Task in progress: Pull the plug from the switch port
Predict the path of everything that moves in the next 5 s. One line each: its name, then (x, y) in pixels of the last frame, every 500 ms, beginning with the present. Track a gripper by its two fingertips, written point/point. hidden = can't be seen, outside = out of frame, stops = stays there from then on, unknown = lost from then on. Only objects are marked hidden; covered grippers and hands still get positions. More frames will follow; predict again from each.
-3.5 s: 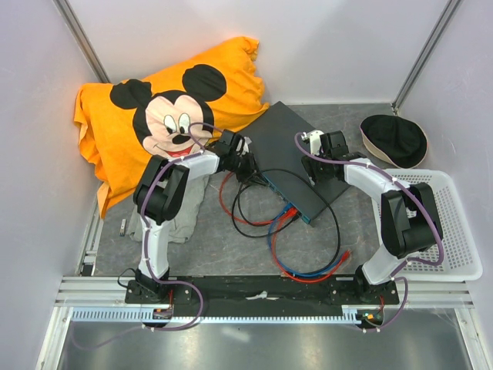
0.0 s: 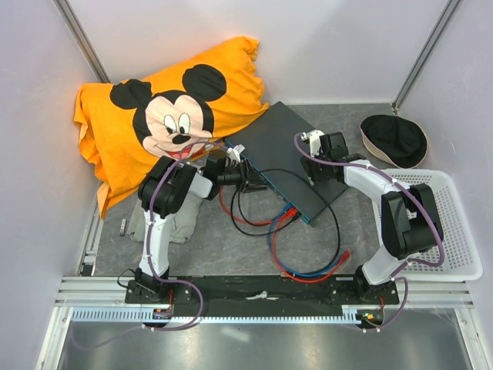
small silver plug module: (268, 183) (268, 183) (268, 183) (268, 183) (268, 183) (268, 183) (268, 183) (267, 183) (266, 184) (256, 181) (213, 185)
robot's left gripper: (266, 187)/(269, 184) (266, 188)/(268, 184) (253, 192)/(257, 188) (253, 191)/(261, 183) (263, 189)/(266, 185) (264, 190)/(266, 186) (268, 186)/(269, 184) (269, 184)/(269, 184) (262, 187)/(262, 187) (253, 189)/(253, 189) (226, 172)/(226, 172)

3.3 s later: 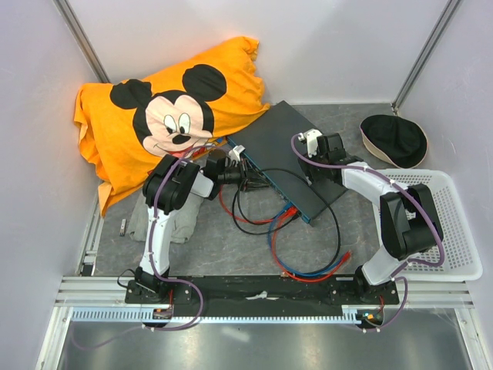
small silver plug module: (268, 183) (267, 183) (262, 183) (237, 182) (179, 190) (120, 198) (112, 210) (120, 223) (121, 227) (121, 227) hidden
robot's left gripper: (269, 184)/(269, 184) (263, 187)/(263, 186) (260, 188)/(260, 188) (244, 182)/(244, 181) (158, 184)/(158, 184) (111, 208)/(111, 207) (109, 231)/(109, 230) (116, 240)/(116, 239) (126, 241)/(125, 237) (133, 226)/(134, 218) (197, 192)/(201, 187)

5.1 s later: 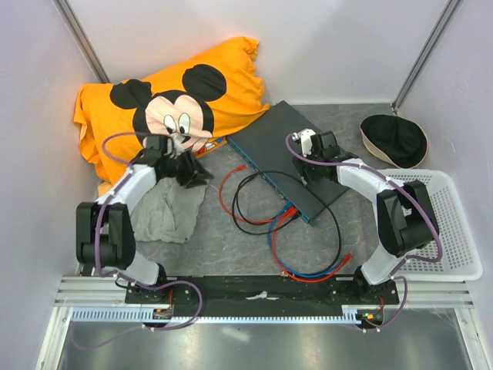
robot's left gripper: (208, 182)/(213, 178) (244, 183)/(250, 180) (265, 190)/(271, 188) (271, 192)/(276, 190) (272, 195)/(277, 193) (274, 197)/(279, 195) (277, 194)/(281, 192) (276, 196)/(280, 194) (273, 196)/(279, 193) (254, 199)/(264, 195) (262, 201)/(269, 197)
robot's right gripper: (303, 178)/(318, 169) (308, 180)/(323, 172) (310, 190)/(327, 185) (317, 192)/(334, 187) (320, 192)/(337, 188) stops

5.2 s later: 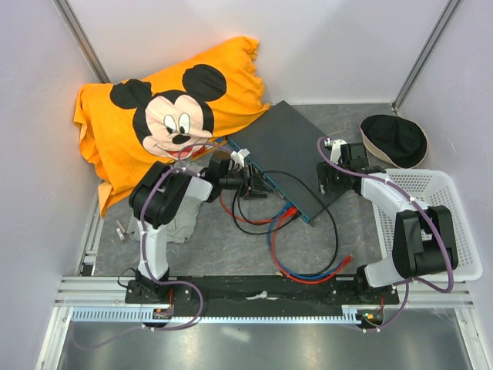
robot's left gripper: (267, 195)/(272, 192) (272, 193)/(275, 189) (274, 195)/(276, 192) (274, 196)/(277, 192) (278, 196)/(281, 193) (279, 195)/(281, 193) (280, 194)/(281, 192) (278, 193)/(279, 192) (269, 198)/(269, 198) (260, 198)/(263, 196) (273, 196)/(276, 194)

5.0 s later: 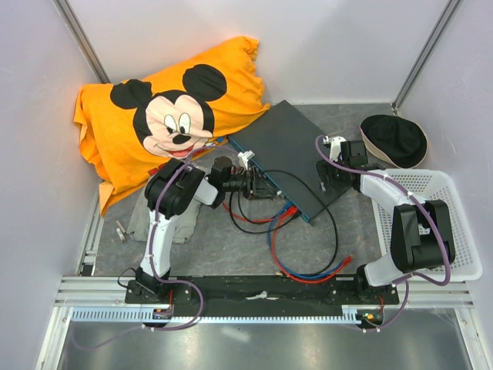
small silver plug module: (277, 194) (275, 196) (271, 197) (239, 192) (143, 185) (105, 206) (109, 210) (122, 214) (128, 216) stops
robot's left gripper: (273, 196)/(276, 194) (275, 196)/(275, 195) (266, 203)/(266, 203) (245, 192)/(245, 192) (146, 178)/(146, 178) (102, 214)/(102, 214) (100, 214)/(100, 214) (126, 216)/(126, 216) (125, 218)/(125, 218) (124, 218)/(125, 217) (130, 212)/(134, 209)

